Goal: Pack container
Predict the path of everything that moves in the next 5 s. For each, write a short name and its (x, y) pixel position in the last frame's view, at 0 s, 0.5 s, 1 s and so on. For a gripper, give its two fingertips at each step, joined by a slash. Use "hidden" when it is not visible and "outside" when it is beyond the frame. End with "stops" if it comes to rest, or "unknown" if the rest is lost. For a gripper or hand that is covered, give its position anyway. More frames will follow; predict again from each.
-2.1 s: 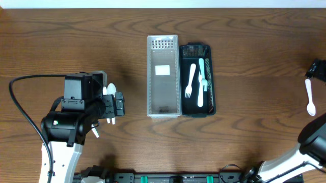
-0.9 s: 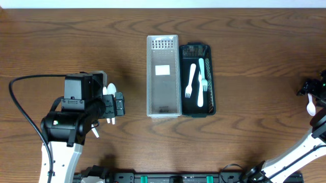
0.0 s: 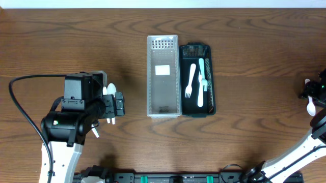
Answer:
white plastic spoon: (310, 97) (307, 97) (304, 95) (296, 79) (250, 60) (207, 67) (195, 77) (193, 78) (190, 78) stops
robot's left gripper: (96, 101)/(123, 99) (96, 101)/(123, 99) (96, 101)/(123, 99) (96, 101)/(123, 99) (96, 101)/(123, 99) (96, 101)/(123, 99) (96, 101)/(123, 100) (89, 105)/(118, 103) (93, 94)/(120, 91) (103, 102)/(126, 99) (107, 105)/(129, 103)
robot's right gripper: (301, 97)/(316, 104) (300, 96)/(308, 99) (300, 95)/(303, 96) (294, 89)/(296, 90) (244, 50)/(246, 50) (198, 70)/(199, 70) (191, 75)/(203, 73) (215, 34)/(243, 31) (263, 44)/(292, 50) (258, 48)/(285, 55) (257, 48)/(284, 54)

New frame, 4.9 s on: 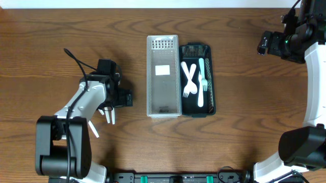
white plastic spoon: (112, 103) (112, 103) (114, 103) (118, 102) (121, 98) (137, 81) (166, 84) (161, 93) stops
robot's left gripper: (106, 105)/(129, 102) (107, 104)/(130, 102) (114, 103)/(124, 102) (117, 103)/(121, 103) (118, 105)/(119, 105) (142, 72)/(143, 72) (167, 84)/(167, 84) (149, 77)/(169, 83) (83, 78)/(110, 72) (96, 100)/(119, 94) (99, 99)/(121, 94)

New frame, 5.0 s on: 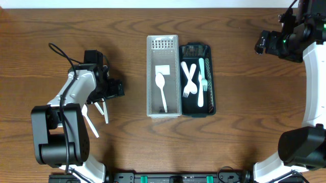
white plastic spoon: (103, 103) (103, 103) (110, 102) (110, 104) (122, 103) (142, 99) (162, 95) (170, 94) stops
robot's left gripper: (99, 99)/(121, 94) (100, 102)/(121, 97) (106, 103)/(113, 102) (109, 103)/(111, 103) (124, 76)/(125, 76) (163, 78)/(164, 78) (158, 84)/(168, 86) (84, 72)/(113, 65) (78, 99)/(99, 85) (85, 103)/(105, 90) (85, 99)/(105, 86)

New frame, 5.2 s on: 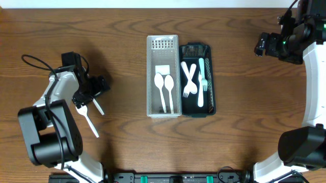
white plastic spoon: (92, 99) (93, 98) (94, 97) (94, 97) (95, 97) (106, 92) (146, 79) (160, 91) stops
robot's left gripper: (88, 102)/(107, 89) (92, 101)/(104, 94) (95, 101)/(102, 97) (96, 103)/(100, 100) (97, 102)/(98, 102) (102, 93)/(103, 93) (155, 83)/(156, 83) (160, 90)/(168, 91) (105, 78)/(130, 74) (57, 112)/(80, 94) (72, 123)/(92, 108)

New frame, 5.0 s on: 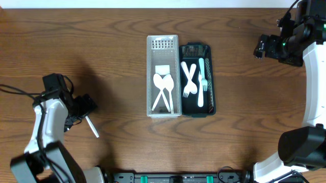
white plastic spoon: (87, 118) (87, 118) (87, 118) (89, 118) (122, 96) (154, 82) (166, 92) (169, 94) stops
robot's left gripper: (72, 123)/(92, 108) (78, 125)/(95, 113) (86, 119)/(88, 118) (88, 118)/(88, 118) (113, 81)/(114, 81) (160, 78)/(161, 78) (160, 86)/(168, 87) (123, 61)/(149, 61) (80, 55)/(108, 47) (81, 61)/(112, 59) (75, 106)/(106, 103)
robot's right gripper: (255, 53)/(281, 59) (255, 53)/(281, 59) (254, 53)/(281, 59) (254, 53)/(281, 59) (254, 53)/(281, 59) (254, 53)/(281, 59) (254, 53)/(281, 59) (248, 46)/(275, 49) (229, 17)/(257, 15) (243, 34)/(272, 33) (238, 93)/(268, 89)

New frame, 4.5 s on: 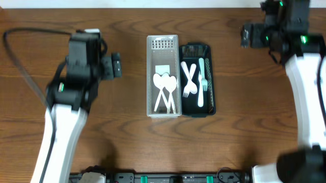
robot's left gripper: (83, 60)/(113, 58) (75, 104)/(106, 101) (75, 114)/(105, 110) (75, 114)/(105, 110) (75, 114)/(105, 110) (75, 114)/(105, 111) (75, 114)/(106, 111) (75, 114)/(106, 111) (75, 114)/(105, 111) (66, 121)/(97, 115) (78, 105)/(106, 102)
robot's right gripper: (242, 33)/(271, 32) (238, 89)/(269, 85) (232, 121)/(259, 118) (231, 133)/(258, 130) (236, 124)/(265, 120) (237, 99)/(268, 96) (230, 104)/(259, 100) stops

